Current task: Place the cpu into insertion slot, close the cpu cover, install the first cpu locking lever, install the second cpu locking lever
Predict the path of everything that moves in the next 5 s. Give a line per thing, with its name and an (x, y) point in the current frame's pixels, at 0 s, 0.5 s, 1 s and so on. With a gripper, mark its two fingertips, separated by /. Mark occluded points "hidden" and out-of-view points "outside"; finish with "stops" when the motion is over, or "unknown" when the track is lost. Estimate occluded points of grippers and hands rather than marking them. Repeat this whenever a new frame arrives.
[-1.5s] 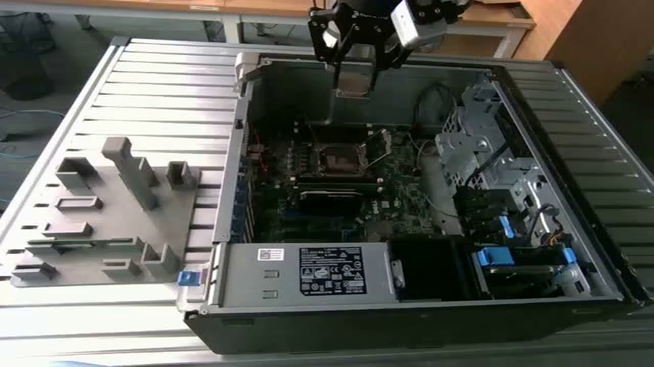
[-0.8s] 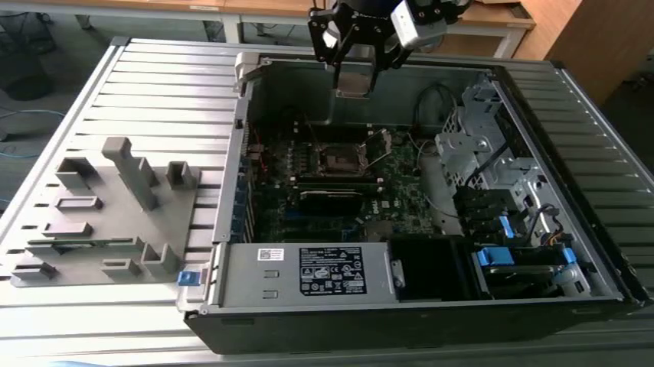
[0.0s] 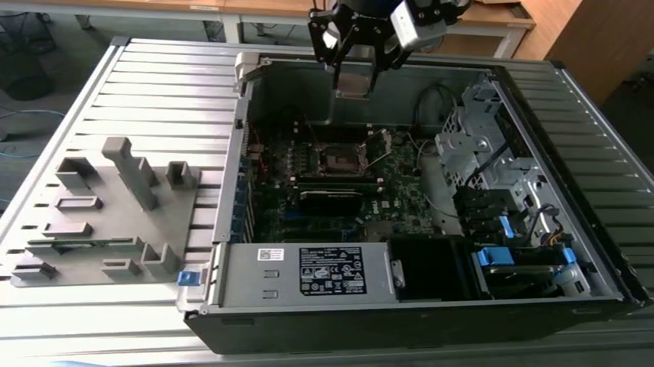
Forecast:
square silver CPU: (354, 86) (353, 87) (353, 88) (352, 90) (352, 91) (352, 92) (352, 94) (352, 95) stops
gripper: (369, 86)/(338, 84) (369, 87)/(338, 85) (368, 88)/(338, 86) (368, 90)/(337, 88) (368, 90)/(337, 88) (367, 92)/(337, 90) (367, 95)/(337, 93) (367, 95)/(337, 93) (367, 95)/(337, 93) (366, 99)/(336, 97) (366, 102)/(336, 100)

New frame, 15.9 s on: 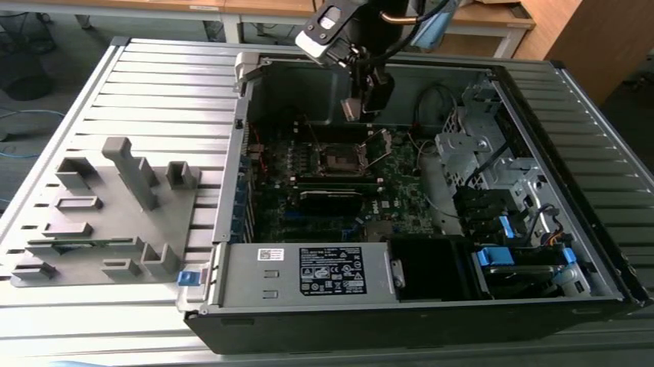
square silver CPU: (355, 109) (352, 109) (349, 109) (346, 109) (346, 112) (346, 115) (345, 117) (345, 119) (345, 122) stops
gripper: (367, 119)/(360, 99) (367, 119)/(360, 99) (360, 120)/(353, 100) (358, 120)/(353, 100) (357, 122)/(354, 101) (356, 125)/(353, 105) (356, 128)/(353, 108) (356, 129)/(352, 109) (356, 132)/(352, 111) stops

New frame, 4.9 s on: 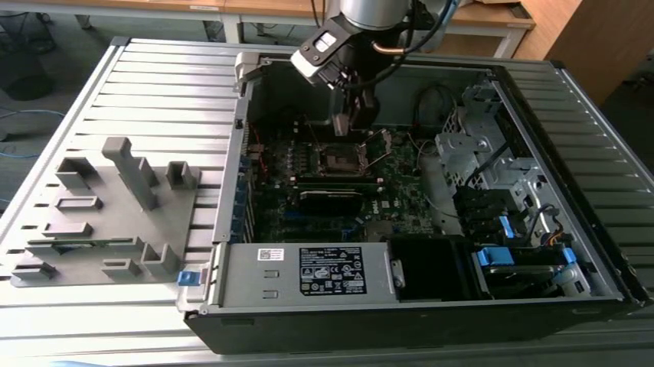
gripper: (355, 135)/(351, 115) (355, 139)/(351, 119) (354, 142)/(350, 122) (354, 144)/(350, 124) stops

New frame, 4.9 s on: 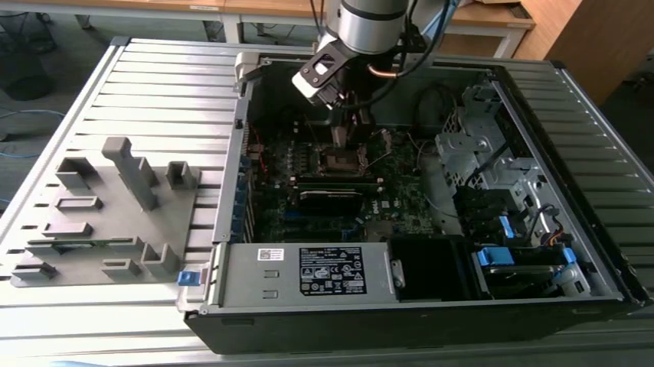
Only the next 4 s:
gripper: (353, 147)/(349, 128) (352, 150)/(349, 131) (352, 151)/(348, 132) (352, 154)/(348, 135) (351, 157)/(347, 138) stops

